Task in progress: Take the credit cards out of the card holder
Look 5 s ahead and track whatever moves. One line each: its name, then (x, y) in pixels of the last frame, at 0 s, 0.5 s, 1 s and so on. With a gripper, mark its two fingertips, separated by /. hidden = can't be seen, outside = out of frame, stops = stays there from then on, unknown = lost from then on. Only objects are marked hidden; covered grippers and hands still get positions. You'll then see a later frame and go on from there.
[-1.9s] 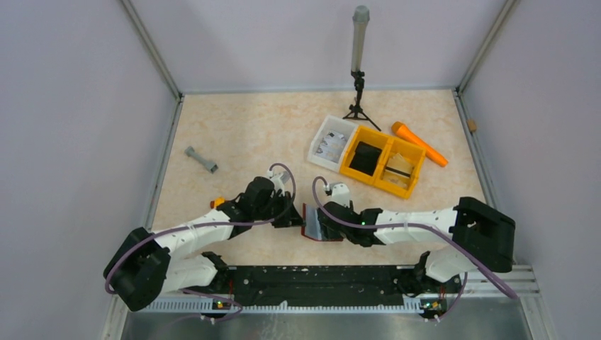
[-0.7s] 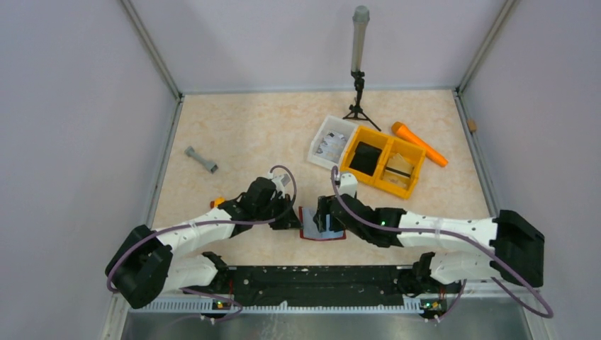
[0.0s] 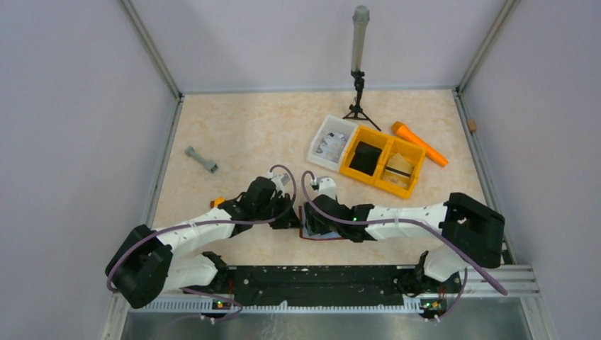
red card holder with clear sleeves: (322, 224) (322, 224) (322, 224) (322, 226) (323, 229) (325, 227) (327, 226) (331, 224) stops
robot's left gripper: (302, 226)/(303, 226) (303, 224)/(304, 224) (299, 229)/(302, 228) (298, 229)/(301, 228) (294, 231)/(299, 231) (298, 234)/(305, 233) (308, 234)/(313, 232) (313, 225)/(316, 224) stops
robot's right gripper: (308, 224)/(321, 220) (314, 226)/(326, 223) (317, 227)/(324, 224) (320, 225)/(321, 225) (330, 224)/(330, 224) (328, 225)/(331, 224) (332, 228)/(334, 228) (333, 228)/(335, 228) (326, 228)/(338, 227) (320, 230)/(334, 227) (321, 229)/(328, 227)

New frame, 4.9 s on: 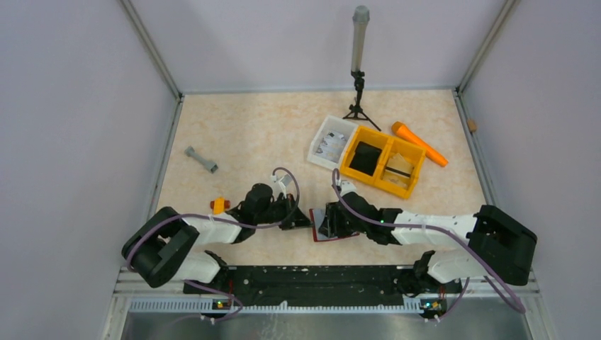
red card holder with clear sleeves: (333, 223) (331, 222) (331, 222) (331, 221) (331, 221) (331, 221) (327, 220) (325, 217) (324, 212) (321, 210) (318, 210)
silver card with black stripe: hidden hidden hidden hidden hidden (330, 217) (327, 215) (325, 213) (323, 209) (320, 207) (318, 207)
robot's left gripper: (314, 224)/(314, 224) (313, 225)/(313, 225) (313, 225)/(313, 225) (312, 226)/(312, 226) (312, 226)/(312, 226) (310, 226)/(310, 226) (307, 227)/(308, 227) (295, 215)/(302, 214) (309, 213)/(312, 212) (313, 210)/(316, 209) (317, 209)/(317, 208)
robot's right gripper: (321, 229)/(328, 228) (325, 227)/(333, 225) (330, 225)/(338, 223) (340, 220)/(340, 219) (339, 219)/(339, 219) (336, 218)/(336, 218) (332, 217)/(332, 217) (334, 215)/(334, 215) (332, 210)/(332, 210) stops

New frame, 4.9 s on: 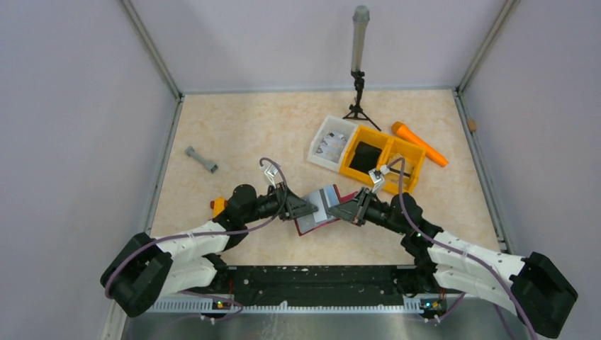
robot's right gripper: (328, 209)/(328, 209) (328, 214)/(331, 216) (331, 210)/(332, 210) (334, 209)/(334, 209) (334, 209)/(337, 210) (333, 214)/(342, 214) (332, 219)/(340, 219) (328, 213)/(330, 213) stops

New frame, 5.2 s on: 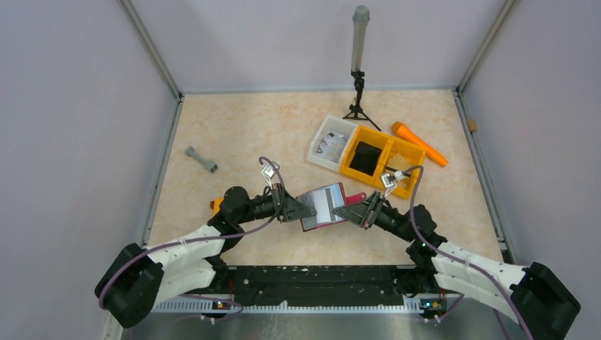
red card holder with clear sleeves: (322, 207) (325, 207) (324, 207) (323, 208) (322, 209) (320, 211) (319, 212) (320, 211) (321, 210) (325, 207) (344, 208)
robot's right gripper: (335, 209)/(335, 209) (337, 208)/(337, 209) (335, 209)/(335, 209) (335, 209)/(335, 210) (336, 209)/(336, 209) (338, 210)/(338, 210) (335, 211)/(335, 211) (334, 211)/(334, 211) (335, 210)/(335, 210) (340, 208)/(340, 208) (350, 208)/(350, 208)

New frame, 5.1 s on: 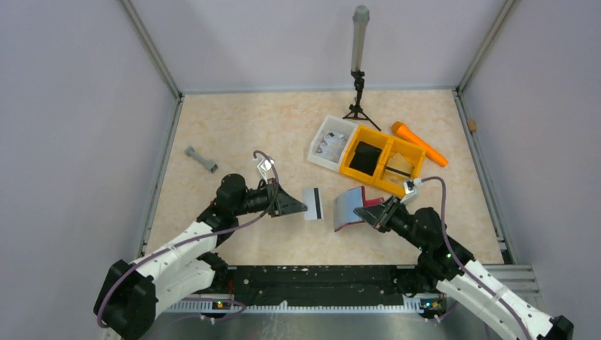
red card holder with clear sleeves: (351, 209) (387, 189) (410, 178) (407, 179) (399, 182) (391, 186) (382, 190) (374, 193) (366, 197) (357, 200) (349, 204)
silver card with black stripe: (312, 204) (319, 171) (331, 142) (338, 135) (338, 135) (337, 136) stops
robot's left gripper: (307, 207)/(307, 207) (316, 179)/(316, 179) (331, 143)/(331, 143) (338, 130)/(338, 130) (337, 137)/(337, 137) (326, 146)/(334, 133) (316, 157)/(334, 150) (314, 190)/(321, 192) (318, 192)/(317, 194) (324, 190)/(320, 189) (324, 191)/(321, 191)
robot's right gripper: (356, 209)/(356, 209) (402, 185)/(402, 185) (414, 183)/(414, 183) (414, 183)/(414, 183) (418, 185)/(418, 185) (416, 187)/(416, 187) (387, 190)/(387, 190) (366, 191)/(366, 191) (360, 188)/(360, 188) (356, 193)/(356, 193) (357, 199)/(357, 199)

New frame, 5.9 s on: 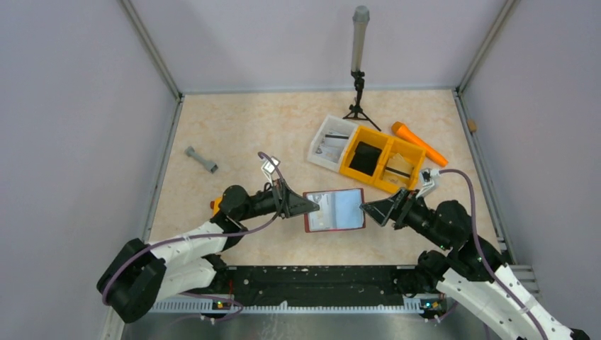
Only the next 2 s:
robot's right gripper: (363, 204)/(375, 204) (355, 207)/(360, 206) (342, 219)/(345, 219) (336, 217)/(338, 217) (335, 217)/(338, 217)

